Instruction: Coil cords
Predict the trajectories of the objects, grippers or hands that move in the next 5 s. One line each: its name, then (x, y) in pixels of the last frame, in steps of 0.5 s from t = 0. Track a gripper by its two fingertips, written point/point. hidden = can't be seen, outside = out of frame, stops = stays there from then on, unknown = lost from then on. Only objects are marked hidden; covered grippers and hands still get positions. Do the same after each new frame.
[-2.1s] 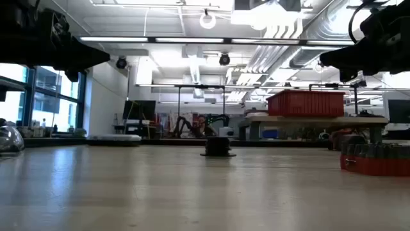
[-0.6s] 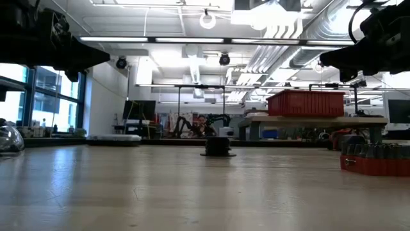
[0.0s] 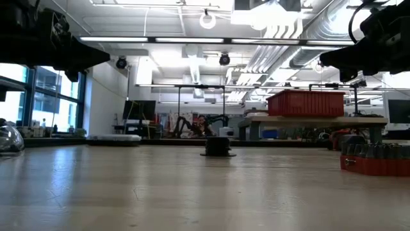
black spool: (218, 147) (218, 147) (218, 147) (218, 147) (218, 147) (218, 147) (218, 147) (218, 147) (218, 147) (220, 137) (223, 126)
thin black cord: (218, 146) (218, 146) (218, 146) (218, 146) (218, 146) (218, 146) (218, 146) (218, 146) (218, 146) (220, 136) (223, 126)
left gripper: (110, 55)/(110, 59) (110, 55)/(110, 59) (110, 55)/(110, 59) (109, 28)/(110, 31) (121, 24)/(121, 26) outside (183, 44)/(183, 46) (192, 80)/(186, 91) (204, 126)/(190, 148) (209, 120)/(200, 131) (213, 113)/(211, 114)
right gripper: (320, 55)/(320, 59) (320, 55)/(320, 59) (320, 55)/(320, 59) (320, 55)/(320, 59) (321, 50)/(321, 54) (323, 30)/(323, 32) outside outside (263, 0)/(264, 6) (265, 0)/(266, 8) (268, 0)/(267, 10)

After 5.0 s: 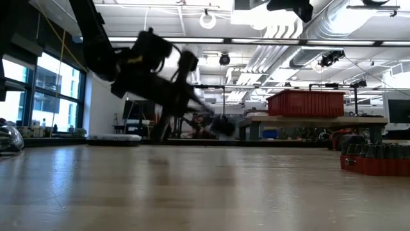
black spool: (223, 126) (214, 72) (206, 28) (207, 26) (207, 26) (207, 23) (208, 19) hidden hidden hidden hidden
thin black cord: (223, 126) (214, 72) (208, 28) (208, 26) (208, 26) (208, 23) (209, 20) hidden hidden hidden hidden
left gripper: (213, 113)/(211, 114) (205, 61)/(204, 62) (199, 18)/(199, 20) (201, 15)/(201, 17) (201, 15)/(201, 16) (200, 12)/(200, 14) (200, 8)/(200, 10) outside outside outside outside
right gripper: (268, 0)/(267, 10) (240, 5)/(243, 19) (217, 10)/(223, 25) (216, 15)/(218, 22) (215, 16)/(218, 22) (217, 19)/(220, 25) (220, 19)/(222, 22) (215, 9)/(217, 12) (205, 10)/(206, 13) outside outside

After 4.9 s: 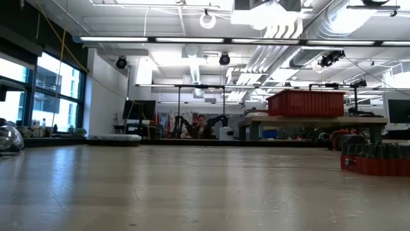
black spool: hidden hidden hidden hidden hidden hidden hidden hidden (208, 134) (214, 139) (219, 143)
thin black cord: hidden hidden hidden hidden hidden hidden hidden hidden (203, 108) (208, 118) (212, 129)

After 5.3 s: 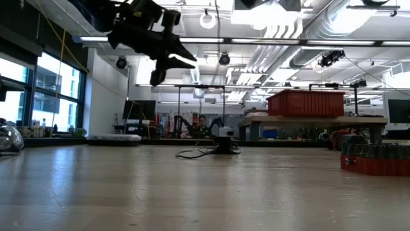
black spool: (223, 146) (223, 146) (223, 146) (224, 146) (227, 145) (230, 145) (219, 97) (198, 17) hidden hidden hidden
thin black cord: (215, 135) (223, 147) (249, 150) (249, 150) (250, 150) (251, 150) (250, 136) (247, 114) hidden hidden hidden
left gripper: (197, 60)/(195, 67) (187, 72)/(184, 79) (201, 95)/(195, 107) (217, 123)/(205, 135) (220, 127)/(210, 137) (223, 132)/(216, 138) (209, 92)/(204, 97) (183, 23)/(180, 27) outside outside outside
right gripper: outside outside (361, 82)/(367, 81) (310, 74)/(315, 74) (307, 73)/(311, 73) (304, 72)/(308, 72) (290, 56)/(294, 61) (270, 31)/(273, 42) outside outside outside

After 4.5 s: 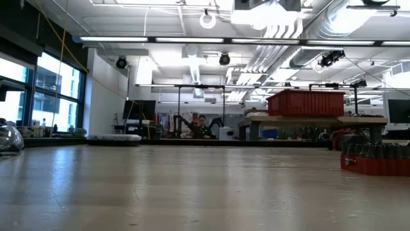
thin black cord: hidden hidden hidden (272, 100) (274, 105) (244, 103) (259, 106) (262, 126) (235, 132) (219, 128) (225, 123)

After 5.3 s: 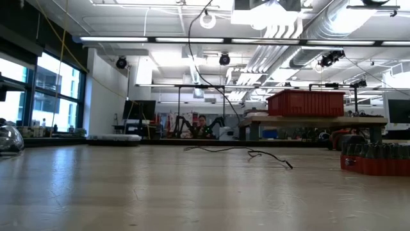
thin black cord: (225, 123) (225, 123) (225, 124) (233, 126) (215, 141) (204, 135) (196, 128) (195, 127) (192, 133) (196, 130) (202, 127)

